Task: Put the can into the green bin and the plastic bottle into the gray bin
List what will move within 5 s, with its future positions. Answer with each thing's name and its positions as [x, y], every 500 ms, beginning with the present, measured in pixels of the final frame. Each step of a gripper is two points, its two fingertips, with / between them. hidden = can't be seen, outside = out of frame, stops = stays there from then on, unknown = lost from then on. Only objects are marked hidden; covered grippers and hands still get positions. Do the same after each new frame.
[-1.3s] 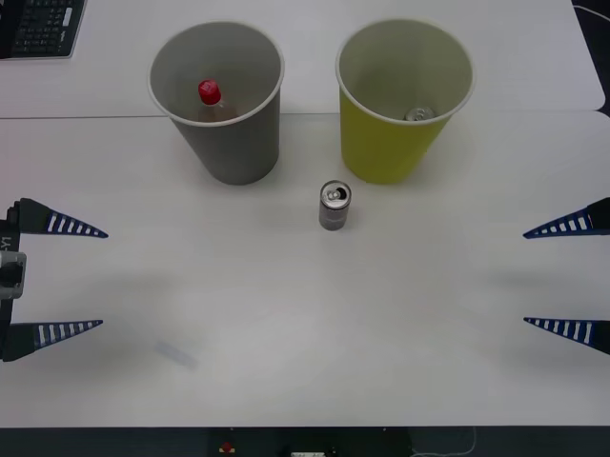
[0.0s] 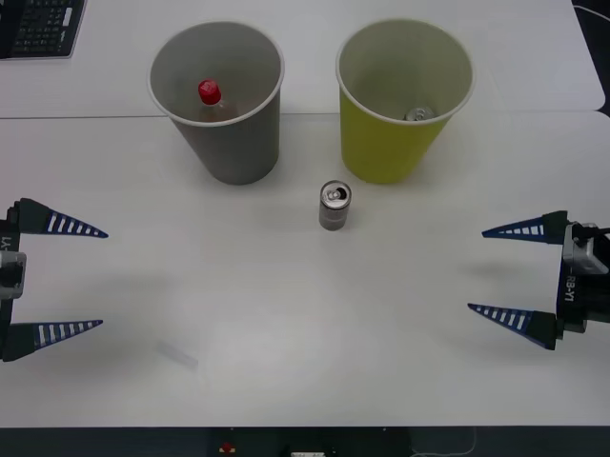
black Pepsi can: [335, 206] [335, 206] [335, 206] [335, 206] [335, 206] [335, 206] [334, 206] [330, 207] [333, 209] [352, 208] [406, 190]
robot's right gripper: [474, 303]/[487, 236] [437, 286]/[460, 230] [401, 264]/[435, 219] [352, 247]/[392, 210] [320, 232]/[360, 199] [303, 222]/[342, 191] [308, 212]/[331, 194] [317, 203]/[320, 201] [317, 205]/[320, 203] [333, 206]/[335, 204] [387, 190]/[390, 188]

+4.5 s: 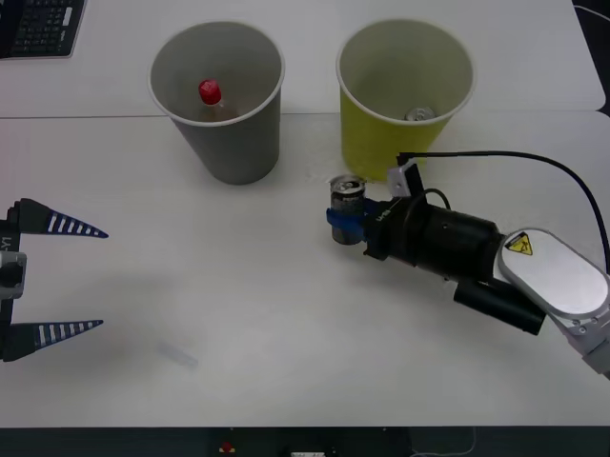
black Pepsi can: [348, 209] [403, 191] [446, 138] [487, 75] [486, 28] [458, 20] [431, 45] [406, 84] [384, 104] [370, 107] [371, 107]
robot's right gripper: [330, 206]/[333, 204] [385, 193]/[387, 191] [428, 137]/[430, 137] [460, 73]/[463, 72] [467, 21]/[470, 20] [430, 20]/[434, 18] [410, 33]/[444, 11] [415, 40]/[453, 11] [440, 97]/[466, 47] [463, 183]/[481, 112] [480, 249]/[484, 169]

